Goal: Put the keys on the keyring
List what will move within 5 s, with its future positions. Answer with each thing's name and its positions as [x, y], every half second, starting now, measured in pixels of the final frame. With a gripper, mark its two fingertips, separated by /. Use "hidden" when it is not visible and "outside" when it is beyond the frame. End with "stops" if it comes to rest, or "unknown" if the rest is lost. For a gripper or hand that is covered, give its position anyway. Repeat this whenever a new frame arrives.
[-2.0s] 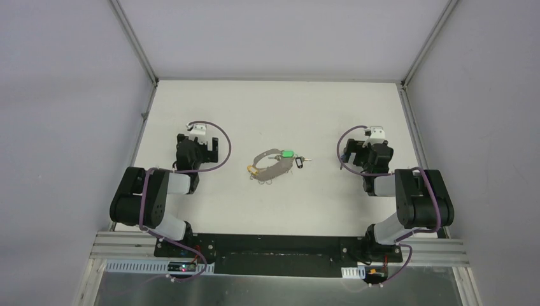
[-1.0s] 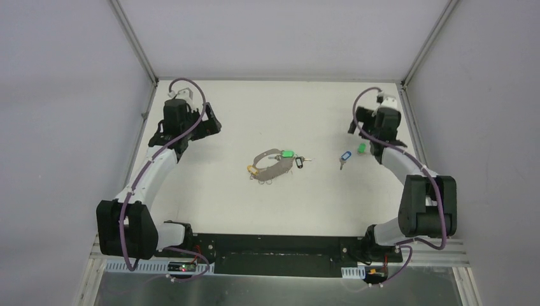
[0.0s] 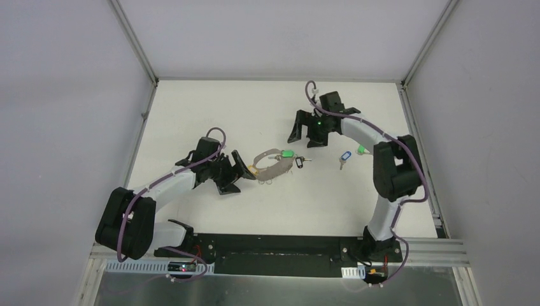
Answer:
large metal keyring with tagged keys: [273, 166] [273, 166] [269, 181] [268, 180] [268, 180] [268, 180] [266, 179] [261, 180] [254, 180] [246, 184] [251, 190]
robot's left gripper: [241, 188]/[255, 176] [240, 187]/[253, 176] [239, 190]/[252, 179] [243, 191]/[251, 186] [249, 187]/[252, 184] [253, 187]/[254, 186] [249, 188]/[249, 188] [246, 172]/[246, 172] [248, 155]/[248, 155] [244, 167]/[244, 167] [257, 174]/[257, 174]
robot's right gripper: [289, 141]/[307, 146] [277, 154]/[291, 156] [278, 187]/[290, 193] [283, 179]/[295, 186] [288, 178]/[300, 185] [289, 178]/[300, 185] [290, 180]/[302, 187] [292, 167]/[307, 170] [298, 156]/[313, 150] [299, 165]/[313, 156] [300, 170]/[313, 161]

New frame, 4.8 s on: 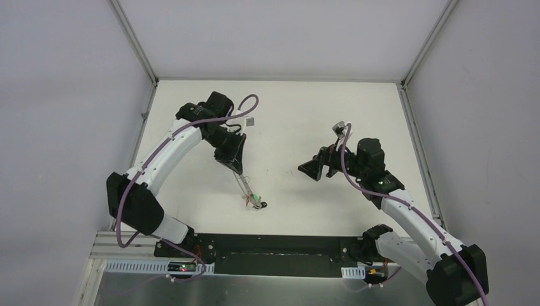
large metal keyring with tagged keys: [246, 187] [259, 196] [262, 200] stops
robot's left gripper: [244, 171]/[245, 171] [274, 179]/[274, 179] [282, 186]/[285, 187] [279, 188]/[284, 191] [261, 175]/[275, 179] [240, 183]/[258, 179] [247, 180]/[263, 176] [247, 180]/[264, 176] [247, 181]/[264, 176] [249, 184]/[264, 180] [272, 183]/[281, 183]
robot's right gripper: [299, 166]/[312, 158] [302, 173]/[315, 165] [300, 173]/[314, 167] [302, 173]/[315, 166] [298, 179]/[309, 173] [281, 193]/[289, 185] [278, 192]/[282, 186] [278, 194]/[282, 187] [278, 193]/[280, 189] [277, 192]/[280, 186] [286, 174]/[290, 170]

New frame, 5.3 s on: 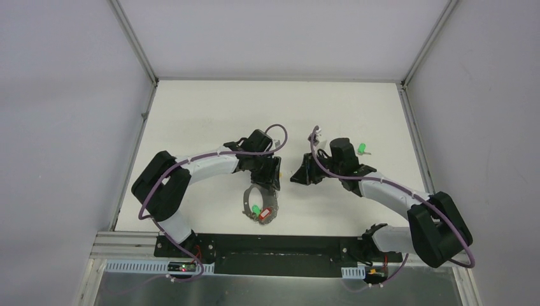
large metal keyring with tagged keys: [261, 202] [261, 202] [261, 202] [262, 202] [267, 194] [278, 186] [287, 188] [292, 188] stops
robot's left gripper: [272, 187]/[280, 188] [275, 187]/[279, 188] [275, 186]/[279, 188] [280, 187]/[280, 187] [278, 179]/[278, 179] [280, 171]/[280, 171] [288, 173]/[288, 173] stops

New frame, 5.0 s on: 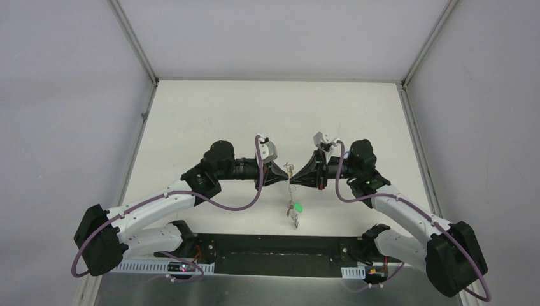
robot's left gripper: [290, 176]/[290, 176] [285, 175]/[287, 184] [288, 170]/[290, 182] [293, 177]/[293, 183] [296, 184]/[296, 184] [290, 187]/[290, 187] [290, 189]/[290, 190] [294, 184]/[294, 184] [295, 186]/[295, 186] [295, 186]/[295, 186] [289, 177]/[291, 191]
robot's right gripper: [290, 180]/[290, 180] [291, 178]/[291, 178] [294, 181]/[294, 181] [295, 182]/[295, 182] [295, 182]/[295, 182] [296, 188]/[297, 173] stops

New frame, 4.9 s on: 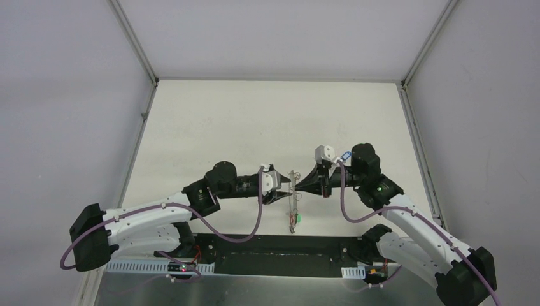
large metal keyring with tagged keys: [294, 199] [303, 201] [311, 205] [306, 206] [306, 205] [308, 205] [307, 205] [313, 195] [301, 196] [287, 191] [287, 194]
robot's left gripper: [292, 181]/[293, 192] [292, 178]/[294, 192] [309, 184]/[310, 193] [313, 193]/[313, 195] [313, 194]/[313, 196] [313, 196]/[313, 196] [310, 192]/[310, 192] [311, 184]/[311, 184] [304, 178]/[304, 178] [284, 182]/[284, 182] [290, 182]/[290, 182]
robot's right gripper: [294, 187]/[294, 187] [305, 190]/[305, 190] [313, 193]/[313, 193] [313, 194]/[313, 194] [313, 195]/[313, 195] [313, 195]/[313, 195] [308, 189]/[311, 180] [311, 183]/[316, 171] [306, 172]/[311, 164] [301, 165]/[309, 162] [305, 185]/[309, 174]

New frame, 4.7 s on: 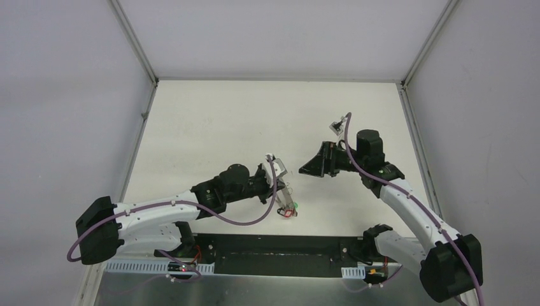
large metal keyring with tagged keys: [285, 195] [289, 193] [292, 191] [294, 193] [292, 190] [293, 191] [294, 192] [298, 191] [298, 193] [302, 196] [306, 200]
robot's left gripper: [286, 184]/[286, 184] [289, 182]/[289, 182] [292, 181]/[292, 181] [295, 184]/[295, 184] [298, 183]/[298, 183] [298, 183]/[298, 183] [297, 182]/[297, 182] [298, 183]/[298, 183] [293, 176]/[295, 187] [295, 178]/[297, 190] [302, 182]/[303, 192]
robot's right gripper: [299, 170]/[308, 168] [305, 187]/[308, 176] [304, 186]/[305, 178] [299, 191]/[298, 183] [297, 192]/[296, 184] [298, 192]/[297, 184] [299, 187]/[299, 181] [298, 183]/[298, 183] [299, 185]/[299, 185] [304, 187]/[304, 187] [309, 190]/[309, 190]

